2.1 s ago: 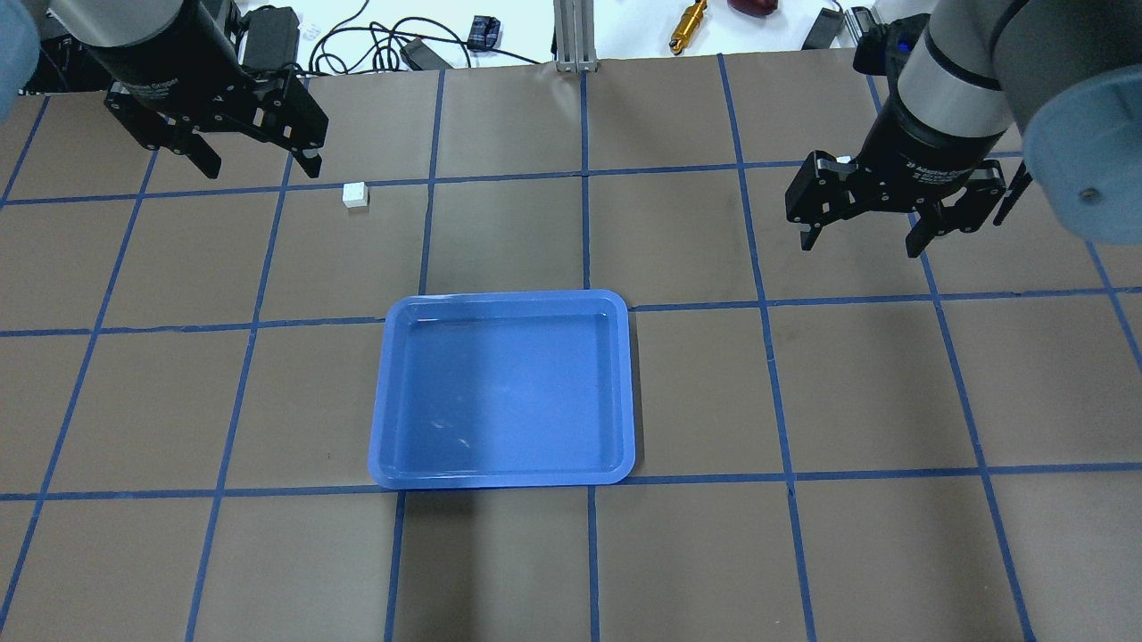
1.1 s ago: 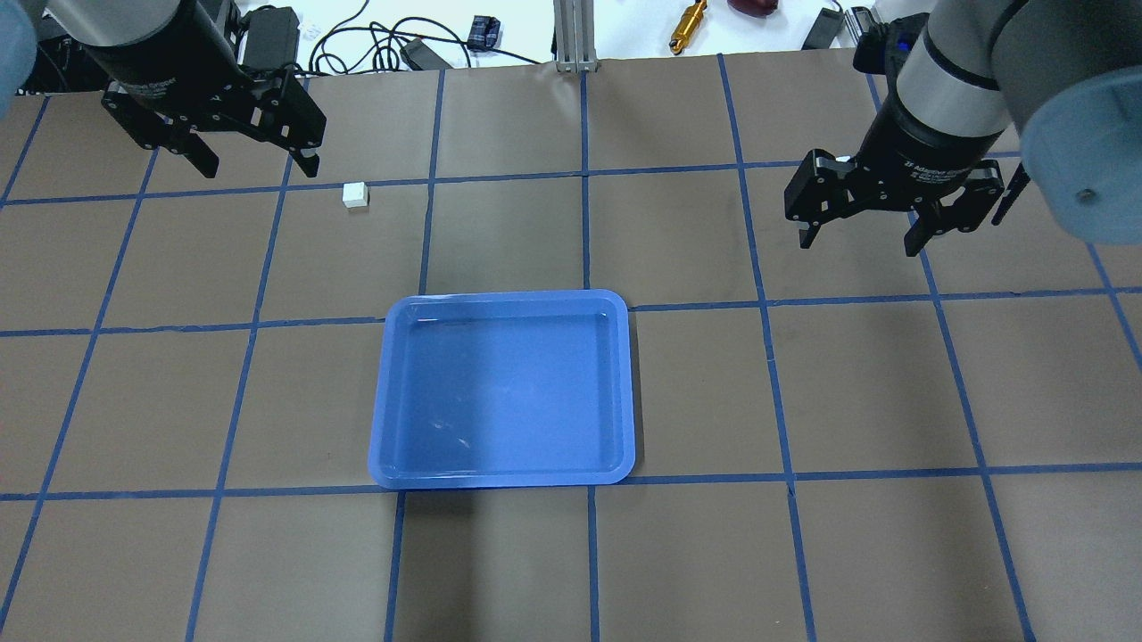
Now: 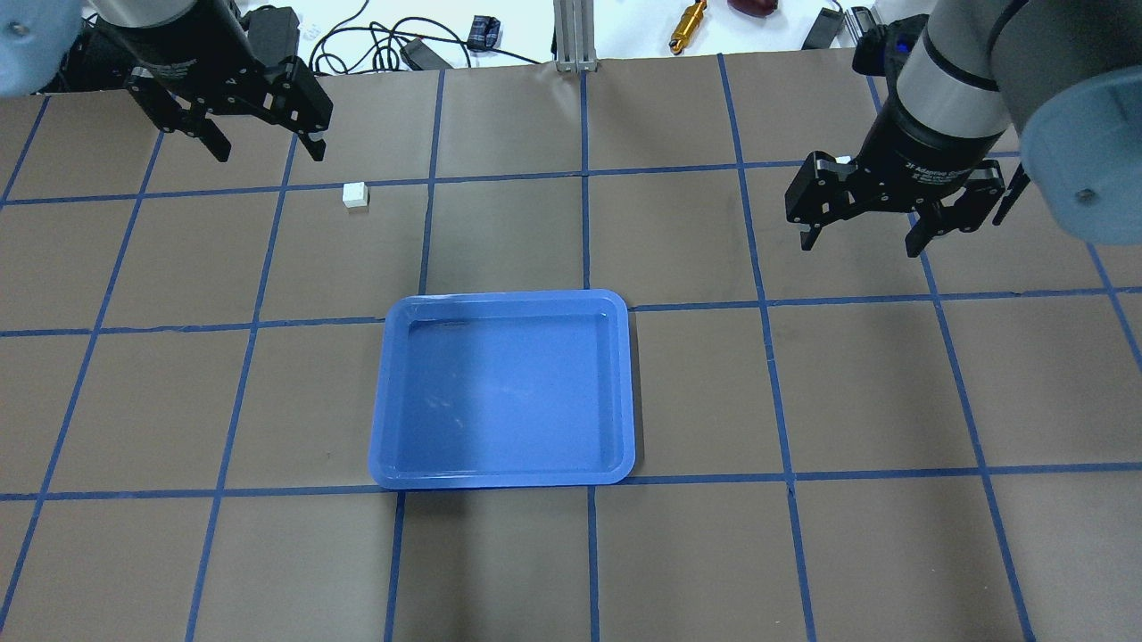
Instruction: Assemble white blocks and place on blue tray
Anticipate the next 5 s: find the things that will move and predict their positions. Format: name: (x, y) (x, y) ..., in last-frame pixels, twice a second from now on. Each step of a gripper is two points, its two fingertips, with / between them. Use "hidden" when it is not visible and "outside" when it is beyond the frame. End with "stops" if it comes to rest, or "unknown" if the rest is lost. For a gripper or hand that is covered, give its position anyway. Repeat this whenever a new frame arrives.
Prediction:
white block: (355, 194) (355, 194) (355, 194) (355, 194) (355, 194) (355, 194) (375, 221) (425, 293) (484, 358) (501, 380) (510, 388)
robot's left gripper: (235, 156)/(320, 156) (287, 159)/(354, 158) (307, 176)/(364, 173) (322, 194)/(375, 191) (333, 199)/(374, 196) (344, 199)/(364, 197) (368, 227)/(390, 225) (412, 299)/(437, 297) (478, 370)/(503, 367) (495, 389)/(519, 383) (499, 399)/(523, 393)
robot's right gripper: (807, 243)/(903, 250) (806, 240)/(901, 247) (810, 214)/(891, 210) (847, 182)/(898, 147) (869, 162)/(900, 121) (884, 168)/(890, 117) (888, 165)/(882, 114) (885, 171)/(876, 123) (883, 170)/(874, 124) (863, 183)/(849, 139) (853, 188)/(839, 147)

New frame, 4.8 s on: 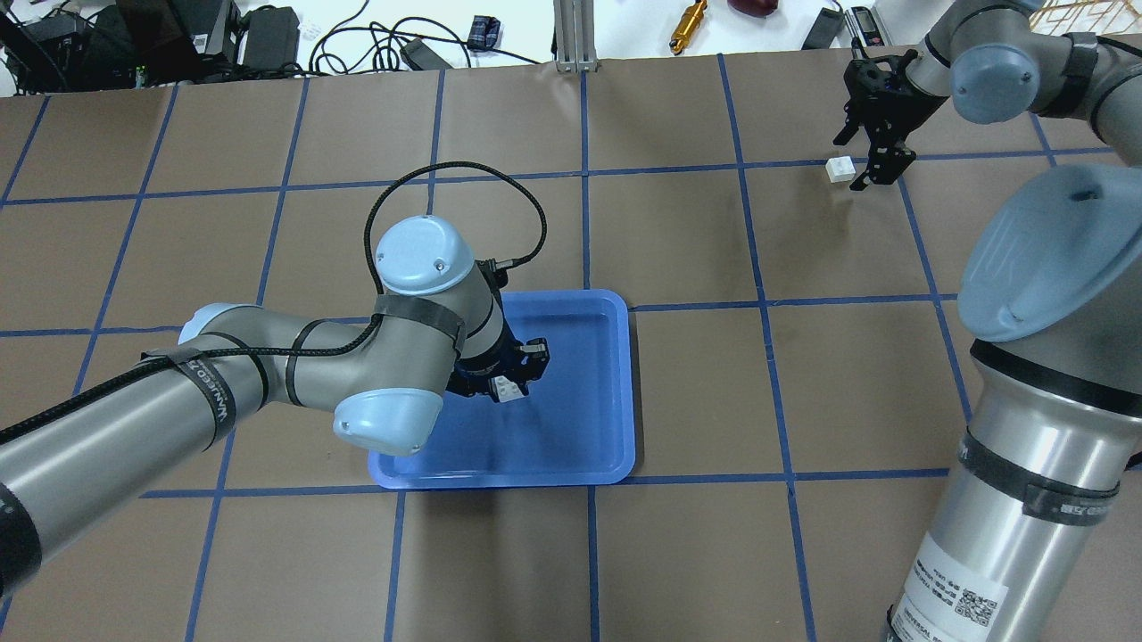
white block: (840, 169) (840, 169) (840, 169) (840, 155) (820, 138) (800, 170) (771, 217) (722, 259) (685, 288) (632, 316) (592, 345)
robot's left gripper: (499, 396)/(523, 390) (492, 401)/(529, 394) (481, 399)/(534, 393) (482, 398)/(535, 392) (483, 398)/(536, 393) (480, 385)/(532, 381) (471, 380)/(525, 374) (460, 384)/(512, 371) (447, 390)/(495, 374) (462, 394)/(477, 388) (487, 392)/(488, 392)
robot's right gripper: (855, 187)/(840, 144) (853, 186)/(842, 157) (852, 181)/(846, 164) (853, 168)/(848, 151) (832, 155)/(829, 137) (810, 187)/(807, 169) (781, 236)/(779, 216) (736, 289)/(736, 266) (670, 314)/(671, 290) (637, 341)/(637, 316) (602, 360)/(602, 335)

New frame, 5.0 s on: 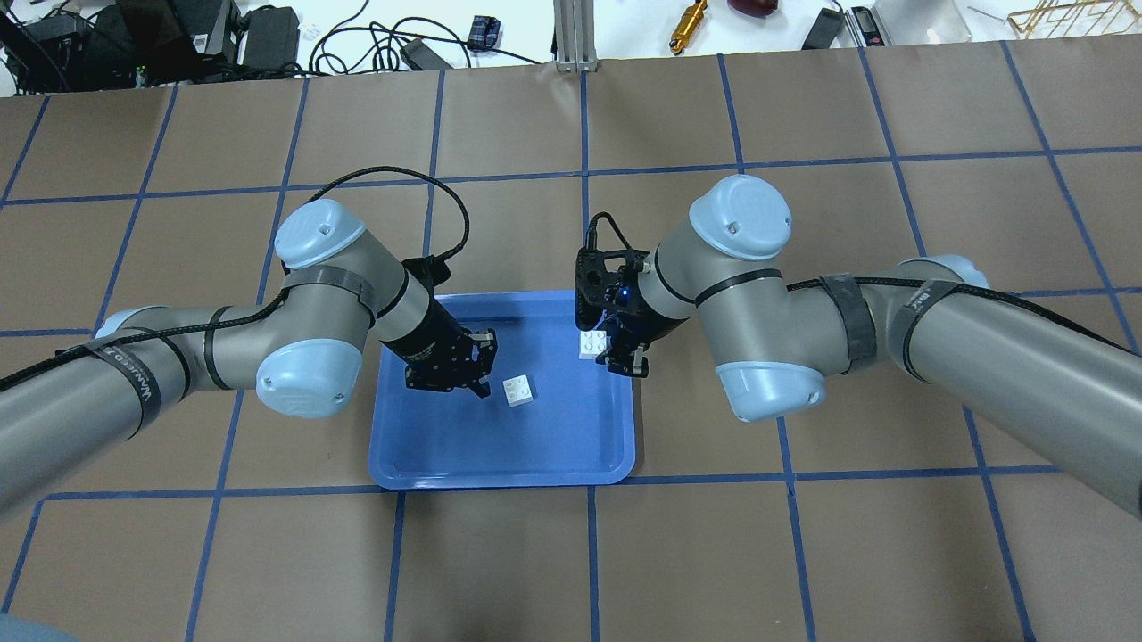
white block: (594, 344) (570, 360) (564, 367) (554, 371) (548, 376) (548, 380) stops
robot's left gripper: (486, 392)/(486, 392) (496, 393)/(497, 393) (498, 395)/(498, 395) (502, 398)/(503, 398) (504, 400)/(504, 400) (508, 401)/(509, 401) stops
robot's right gripper: (604, 359)/(604, 335) (579, 375)/(580, 351) (571, 386)/(573, 362) (563, 386)/(564, 363) (558, 390)/(559, 367) (558, 395)/(558, 371) (556, 399)/(556, 375) (554, 406)/(556, 369) (554, 414)/(559, 356) (553, 404)/(564, 342) (562, 401)/(574, 340)

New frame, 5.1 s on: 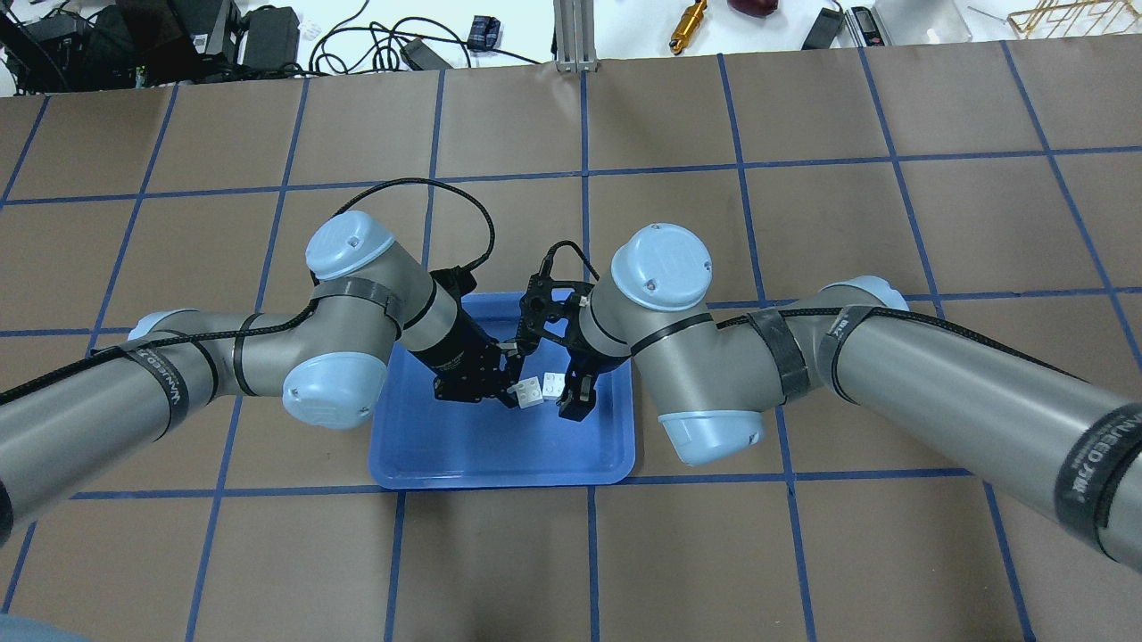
robot's left gripper: (514, 402)/(515, 402) (515, 400)/(515, 400) (515, 399)/(515, 398) (516, 397)/(516, 397) (516, 394)/(517, 394) (520, 394)/(520, 394) (521, 393)/(521, 393) (514, 373)/(515, 372) (471, 328)/(472, 327) (388, 302)/(388, 302) (335, 285)/(338, 285)
robot's right gripper: (563, 402)/(576, 340) (580, 394)/(600, 336) (614, 373)/(662, 329) (668, 315)/(731, 288) (715, 252)/(791, 240) (751, 251)/(839, 252) (770, 254)/(866, 261) (783, 257)/(880, 266) (816, 227)/(911, 239) (806, 218)/(900, 229) (795, 219)/(890, 229)

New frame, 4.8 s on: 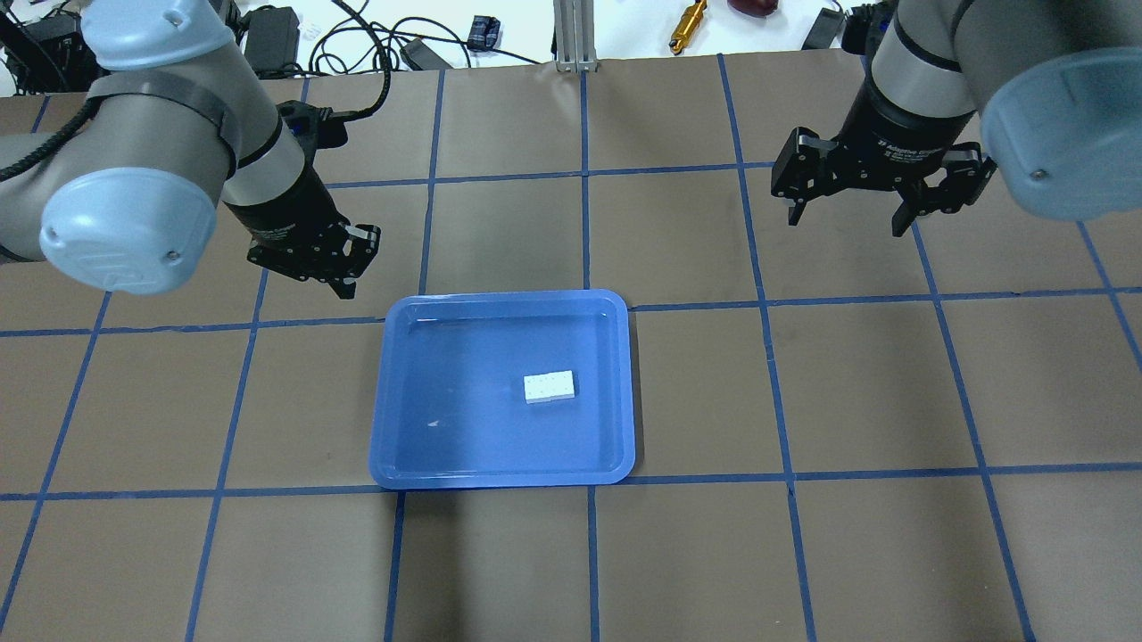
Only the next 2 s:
robot's left gripper: (350, 292)/(351, 292) (303, 248)/(326, 248) (240, 184)/(327, 188) (235, 168)/(326, 174) (236, 175)/(326, 181)

